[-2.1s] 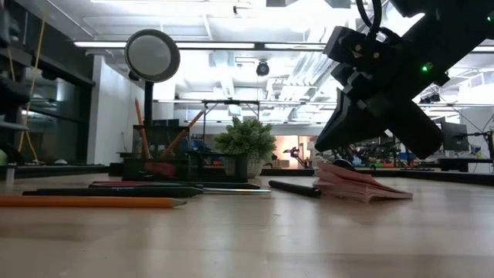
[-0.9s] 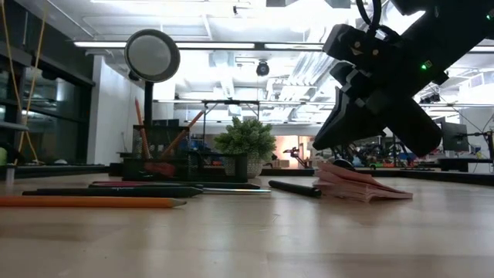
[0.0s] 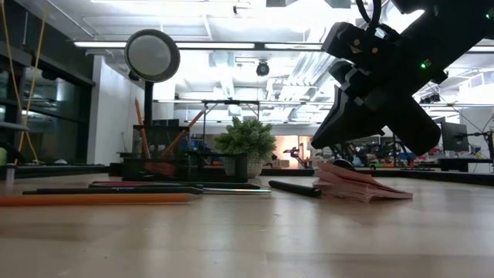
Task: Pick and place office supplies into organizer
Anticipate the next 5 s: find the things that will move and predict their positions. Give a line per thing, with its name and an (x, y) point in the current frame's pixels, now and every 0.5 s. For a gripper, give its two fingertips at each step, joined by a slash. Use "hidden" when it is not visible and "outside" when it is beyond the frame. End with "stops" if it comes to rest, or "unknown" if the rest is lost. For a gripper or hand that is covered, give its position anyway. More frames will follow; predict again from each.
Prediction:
orange pencil: (96, 199) (102, 184) (110, 140) (133, 31) (97, 4) (88, 2) (87, 2) (87, 1) (85, 1) (87, 2) (141, 30)
robot's left gripper: outside outside (2, 124)/(2, 124) (58, 24)/(58, 24) outside outside outside outside outside outside outside
robot's right gripper: (313, 145)/(313, 145) (312, 143)/(312, 143) (308, 128)/(308, 128) (269, 88)/(270, 87) outside outside outside outside outside outside outside

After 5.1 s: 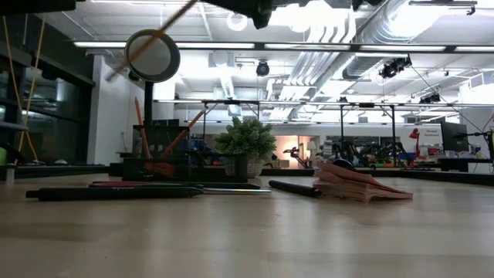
orange pencil: (154, 36) (175, 76) (178, 116) (178, 138) stops
robot's right gripper: outside (201, 30)/(202, 31) (182, 79)/(183, 79) (179, 63)/(187, 71) (204, 72)/(208, 80) (257, 137)/(262, 134) (302, 141)/(305, 138) (333, 144)/(345, 140) (330, 160)/(349, 153) (327, 169)/(341, 162) (329, 173)/(343, 165)

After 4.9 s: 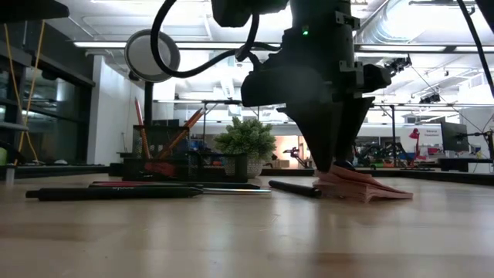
pink sticky note pad: (357, 185) (360, 191) (350, 188) (353, 183) (353, 182) (353, 185) (354, 187) (340, 177) (306, 147) (270, 133) (239, 123)
black pen: (295, 188) (295, 188) (293, 188) (293, 188) (293, 188) (293, 188) (293, 188) (288, 188) (276, 188) stops
robot's right gripper: (328, 170)/(342, 163) (338, 198)/(349, 188) (339, 192)/(340, 191) (344, 156)/(344, 156) (336, 139)/(336, 138) (356, 165)/(360, 155) (355, 194)/(358, 186) (349, 199)/(349, 199) (312, 132)/(312, 132) (267, 93)/(267, 93) (243, 116)/(243, 116)

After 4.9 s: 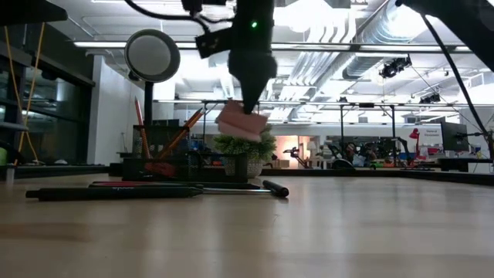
pink sticky note pad: (241, 123) (231, 126) (222, 128) (221, 129) (221, 132) (220, 148) (219, 164) (219, 171) stops
robot's right gripper: (248, 114)/(248, 114) (232, 122)/(232, 122) (228, 123)/(228, 123) (228, 124)/(228, 124) (227, 131)/(227, 131) (228, 148)/(229, 145) (224, 148)/(226, 148) (243, 146)/(246, 145) (283, 133)/(288, 130) (283, 107)/(296, 103) (264, 147)/(282, 144)

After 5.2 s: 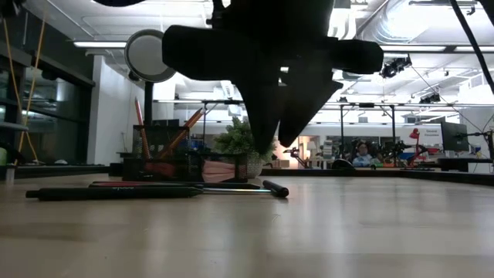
robot's left gripper: outside outside outside/(132, 9) (132, 2)/(122, 9) (129, 7)/(117, 13) (129, 7)/(117, 13) (129, 9)/(118, 15) (129, 9)/(118, 15) (127, 13)/(116, 20) stops
robot's right gripper: (266, 150)/(284, 146) (304, 156)/(323, 153) (377, 215)/(385, 213) (344, 101)/(344, 101) outside (444, 73)/(444, 73) (333, 79)/(333, 80) outside (262, 82)/(262, 82) (282, 194)/(282, 194) (295, 229)/(295, 229)

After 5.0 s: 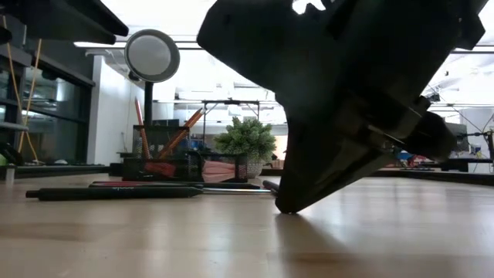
black pen: (276, 188) (276, 188) (276, 188) (276, 188) (276, 188) (276, 188) (275, 187) (269, 178) (249, 138) (229, 98) (213, 66)
robot's right gripper: (295, 229)/(295, 229) (290, 223)/(292, 223) (271, 211)/(294, 209) (274, 203)/(294, 200) (286, 204)/(304, 199) (278, 198)/(295, 194) (280, 198)/(287, 197) (281, 195)/(285, 194) (282, 177)/(282, 176) (263, 118)/(263, 118) (222, 57)/(222, 57)

